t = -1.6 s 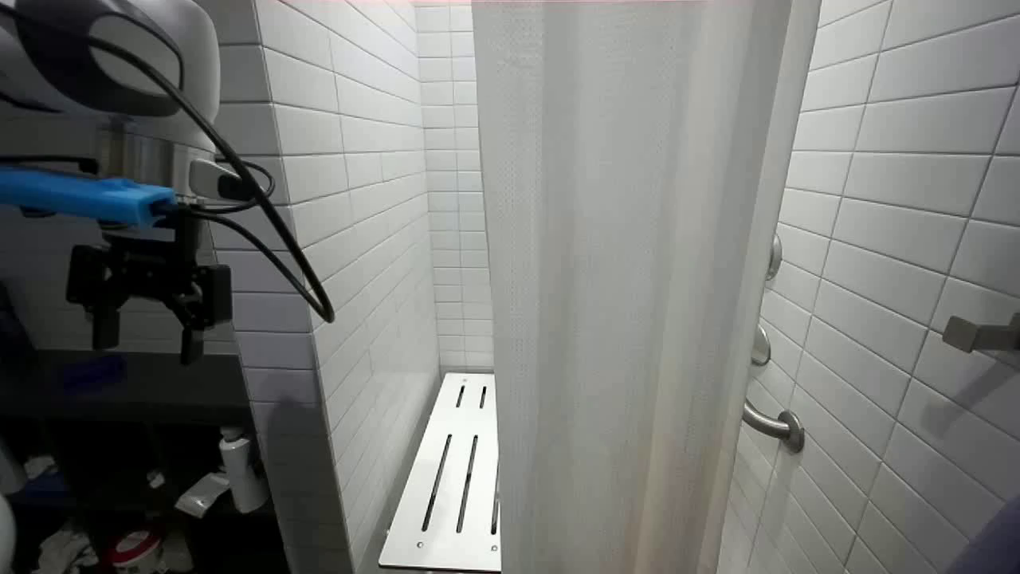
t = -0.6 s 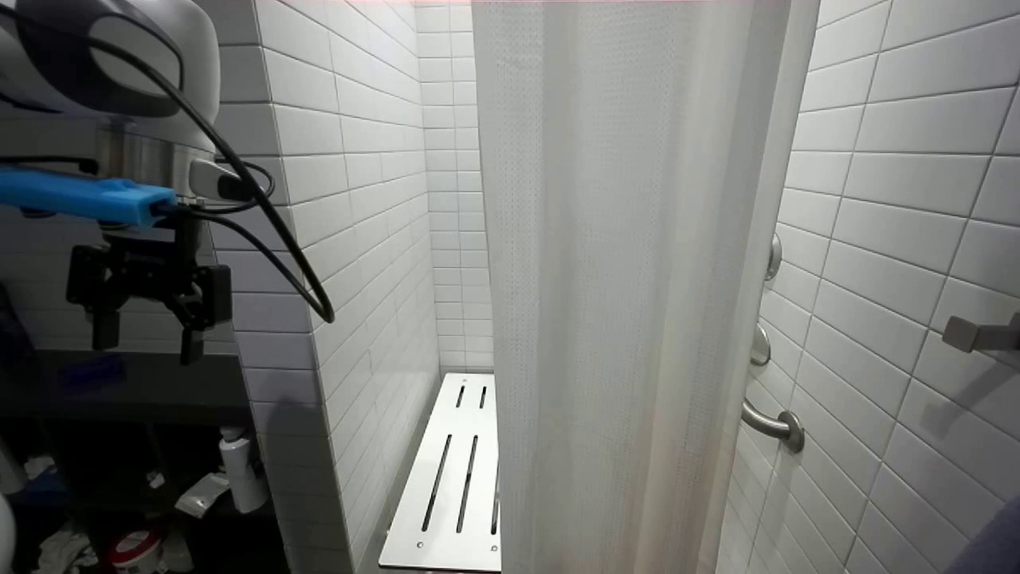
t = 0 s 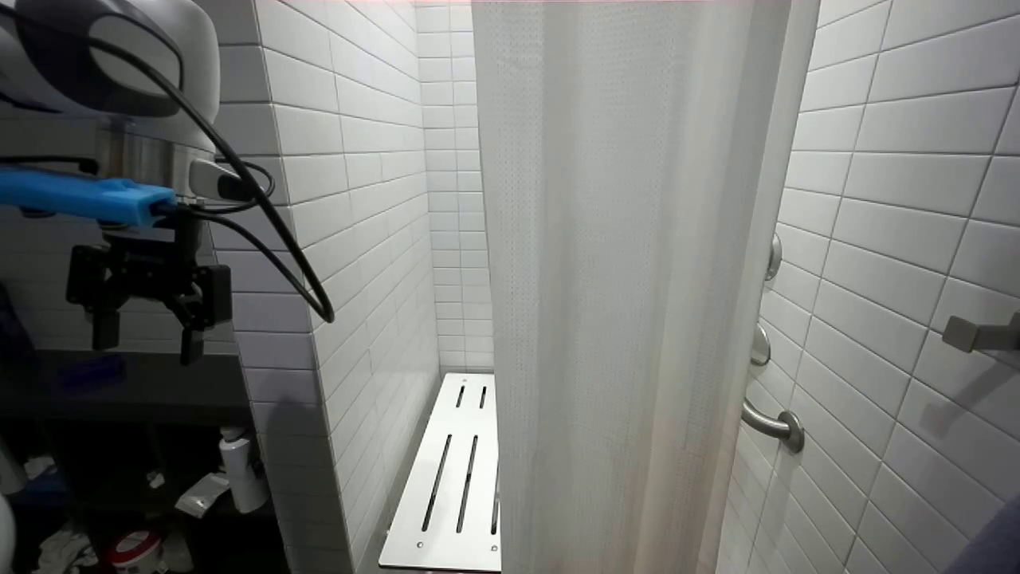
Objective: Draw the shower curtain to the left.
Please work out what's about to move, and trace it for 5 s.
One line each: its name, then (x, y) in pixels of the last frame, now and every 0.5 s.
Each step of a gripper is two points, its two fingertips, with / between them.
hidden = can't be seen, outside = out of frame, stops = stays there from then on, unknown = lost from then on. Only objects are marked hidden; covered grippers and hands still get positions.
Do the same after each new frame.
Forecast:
gripper: (189, 365)/(110, 351) (189, 365)/(110, 351) (189, 365)/(110, 351) (189, 365)/(110, 351) (189, 365)/(110, 351) (191, 366)/(112, 351) (204, 373)/(126, 360) (226, 355)/(143, 351) (253, 318)/(154, 337) (316, 301)/(204, 337) (402, 264)/(280, 308)

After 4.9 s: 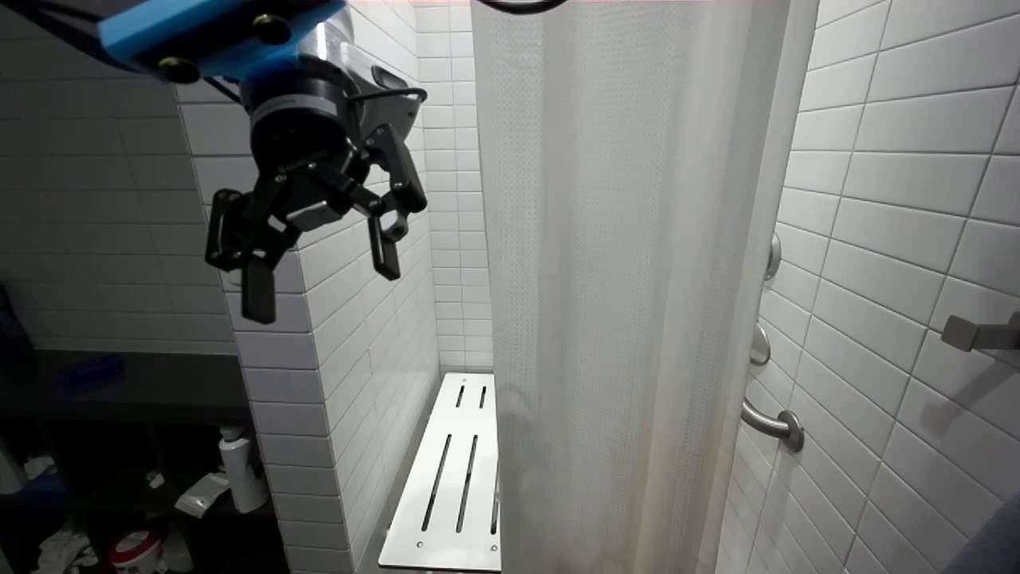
gripper: (383, 280)/(262, 321) (444, 205)/(325, 258) (452, 178)/(347, 217) (446, 173)/(358, 199) (454, 181)/(359, 200) (453, 182)/(352, 195) (444, 209)/(343, 230) (464, 205)/(368, 239) (444, 165)/(363, 220) (420, 143)/(369, 217) (395, 123)/(382, 215)

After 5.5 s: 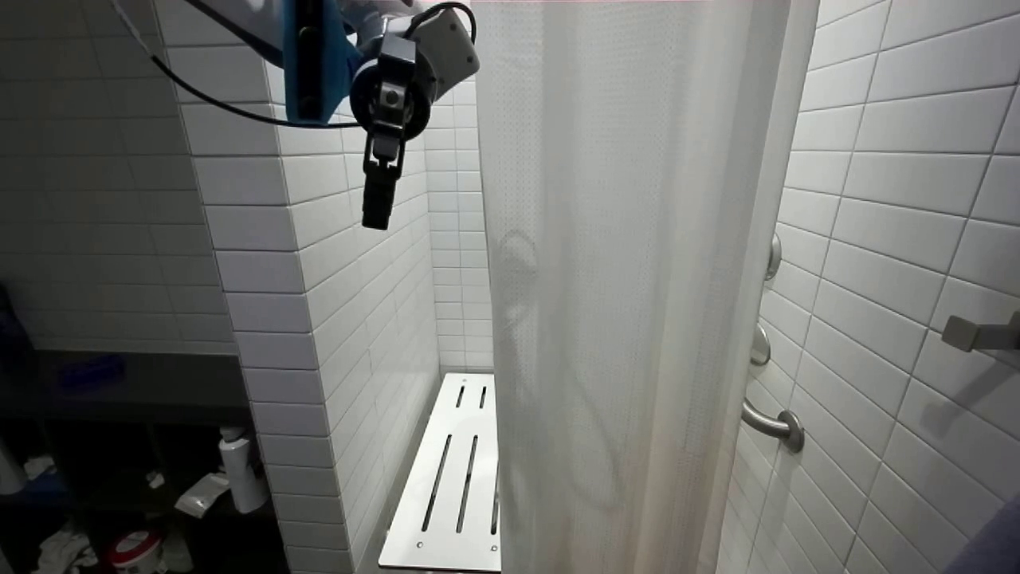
gripper: (385, 137)/(373, 225) (378, 173)/(337, 231) (380, 193)/(313, 220) (382, 200)/(307, 215) (382, 200)/(307, 215) (390, 218)/(317, 230) (432, 265)/(368, 275) (499, 248)/(441, 282) (545, 183)/(495, 245) (553, 129)/(515, 201) (529, 128)/(502, 193)

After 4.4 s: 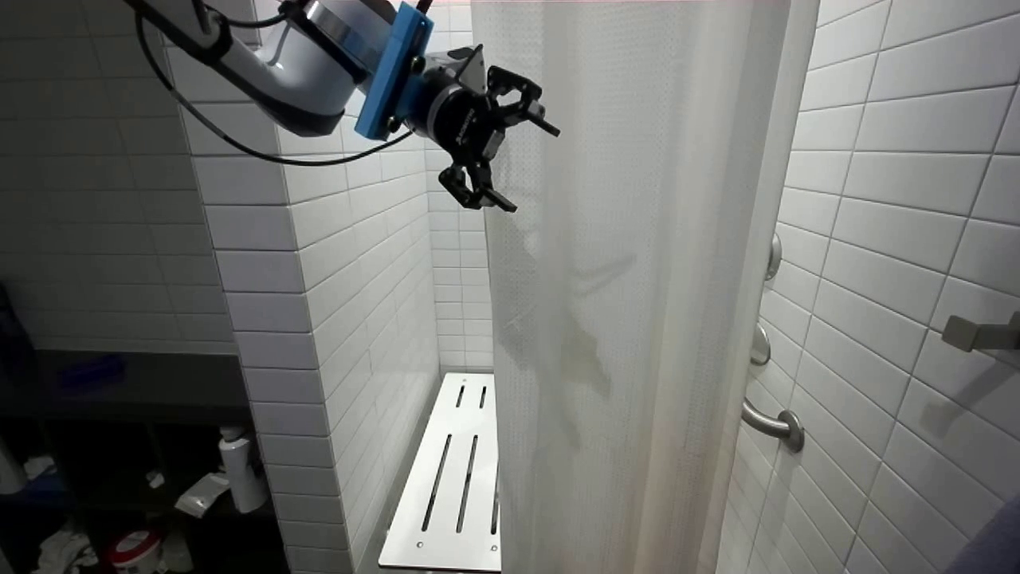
gripper: (555, 135)/(515, 208) (535, 124)/(506, 191) (511, 148)/(485, 206) (502, 165)/(482, 217) (512, 166)/(498, 212) (523, 154)/(510, 190) (521, 125)/(509, 150) (527, 115)/(515, 133) (540, 99)/(528, 114) (542, 89)/(531, 105) (542, 89)/(531, 105)

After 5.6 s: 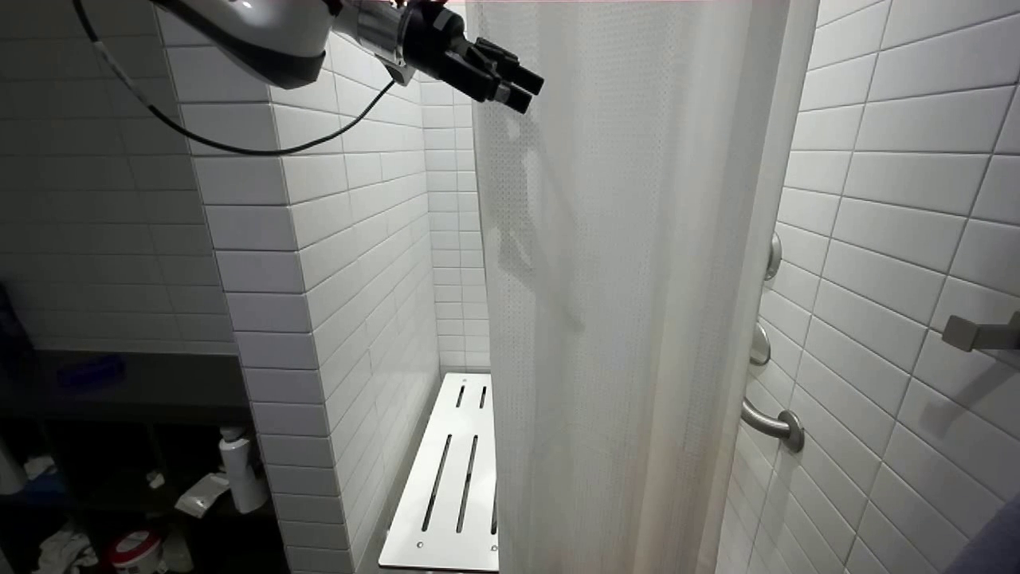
white shower curtain: (630, 274) (630, 274) (630, 274) (627, 273) (620, 271) (607, 270) (593, 268) (587, 267) (570, 262) (559, 257) (555, 256)
gripper: (542, 89)/(531, 105) (542, 89)/(531, 105) (542, 91)/(532, 105) (552, 65)/(557, 75) (529, 50)/(545, 57) (502, 40)/(524, 46) (483, 33)/(509, 38) (469, 32)/(499, 37) (431, 30)/(468, 34) (390, 16)/(433, 20) outside

